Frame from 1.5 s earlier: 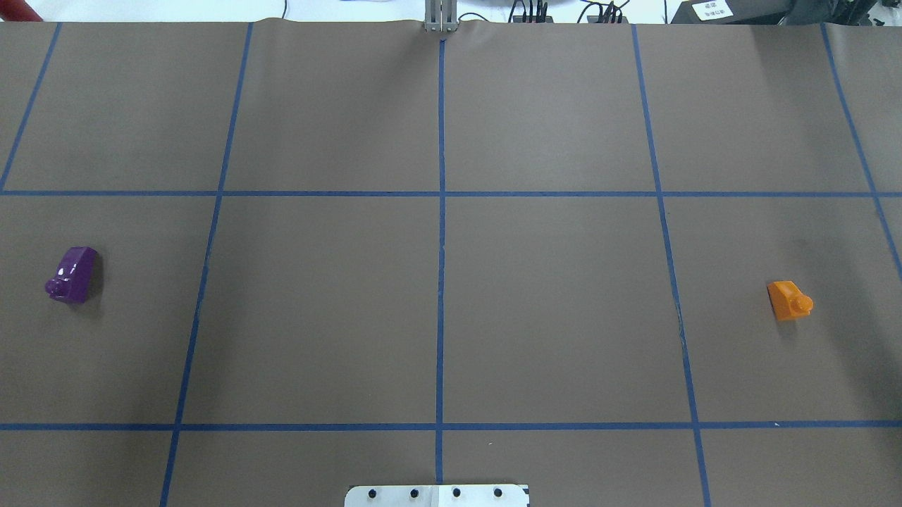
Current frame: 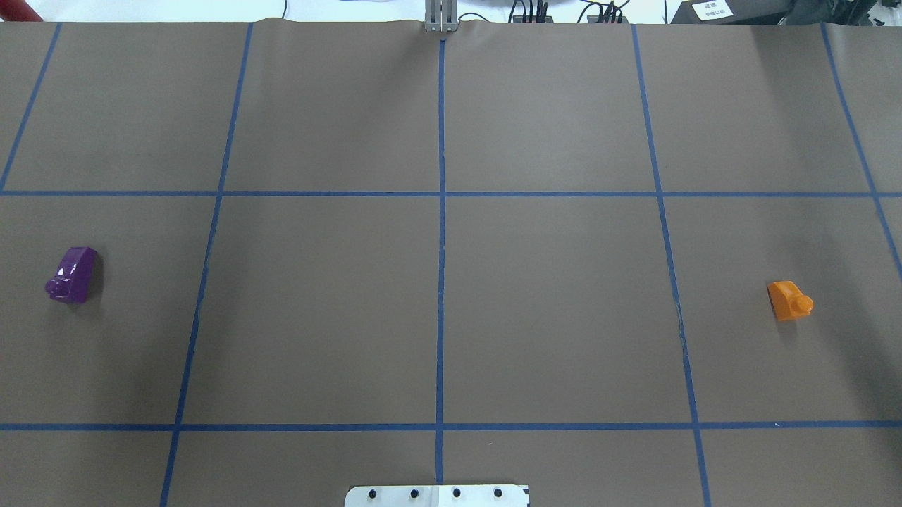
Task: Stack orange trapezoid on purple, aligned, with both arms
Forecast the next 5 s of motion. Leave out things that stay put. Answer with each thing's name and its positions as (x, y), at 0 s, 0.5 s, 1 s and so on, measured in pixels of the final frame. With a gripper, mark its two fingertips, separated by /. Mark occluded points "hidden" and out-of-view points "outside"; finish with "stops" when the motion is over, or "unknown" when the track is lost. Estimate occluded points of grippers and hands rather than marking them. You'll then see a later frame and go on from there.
purple trapezoid block: (72, 275) (72, 275) (72, 275) (72, 275) (73, 276) (90, 268) (161, 255) (295, 263) (405, 276) (437, 284) (442, 288)
robot's left gripper: outside outside/(7, 233) (34, 255)/(85, 259) (50, 269)/(101, 271) (65, 279)/(89, 281) (85, 273)/(103, 275) (155, 259)/(174, 262) (287, 265)/(308, 269) (401, 281)/(422, 283) (436, 292)/(456, 292) (436, 293)/(456, 293)

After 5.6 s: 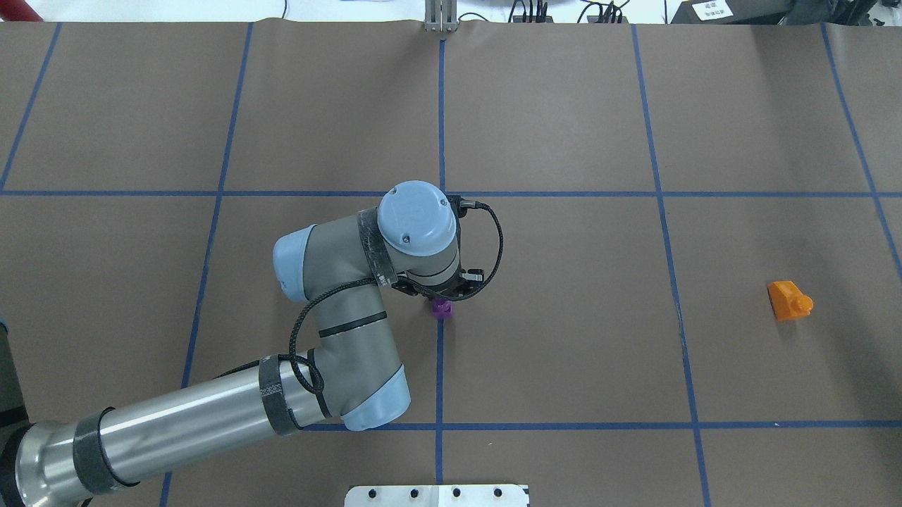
orange trapezoid block: (789, 300) (789, 300) (789, 300) (789, 300) (789, 300) (789, 300) (789, 300) (789, 300) (789, 300) (771, 290) (720, 265)
robot's left gripper: (437, 296)/(456, 297) (431, 296)/(464, 297) (405, 284)/(460, 287) (295, 256)/(358, 271) (128, 207)/(185, 236) outside/(46, 225) outside/(24, 224) outside/(24, 225) outside/(25, 226) outside/(19, 228) outside
robot's right gripper: outside outside outside (853, 226)/outside (785, 248)/(839, 249) (779, 276)/(832, 273) (779, 299)/(830, 294) (774, 309)/(824, 303) (774, 310)/(810, 306) (765, 301)/(782, 299) (716, 272)/(735, 270)

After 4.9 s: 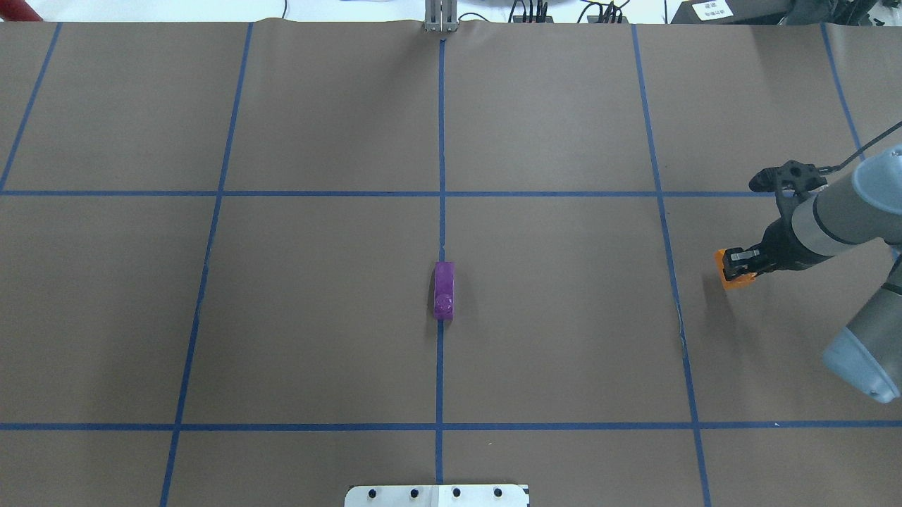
orange trapezoid block: (736, 268) (639, 255) (547, 254) (477, 273) (454, 283) (445, 285) (445, 286) (444, 287) stops
robot's right gripper: (724, 277)/(743, 275) (642, 243)/(662, 243) (530, 260)/(551, 262) (457, 281)/(478, 284) (442, 294)/(462, 296) (435, 292)/(456, 294) (435, 292)/(455, 294) (433, 294)/(454, 296) (434, 295)/(454, 297) (435, 299)/(455, 301) (433, 303)/(452, 305)

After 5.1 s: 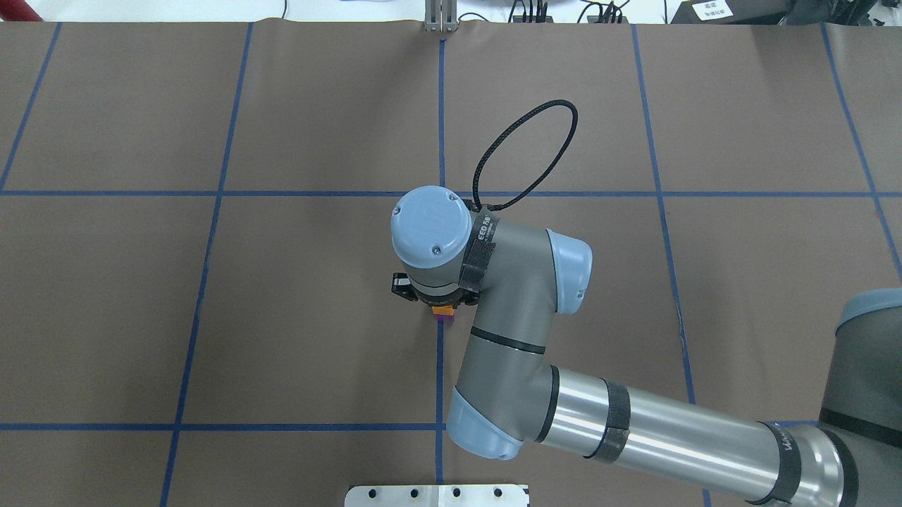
robot's right gripper: (432, 303)/(452, 305) (418, 300)/(464, 303) (419, 274)/(474, 280) (453, 222)/(511, 229) (563, 187)/(624, 185) (764, 165)/(820, 151) outside outside outside outside outside

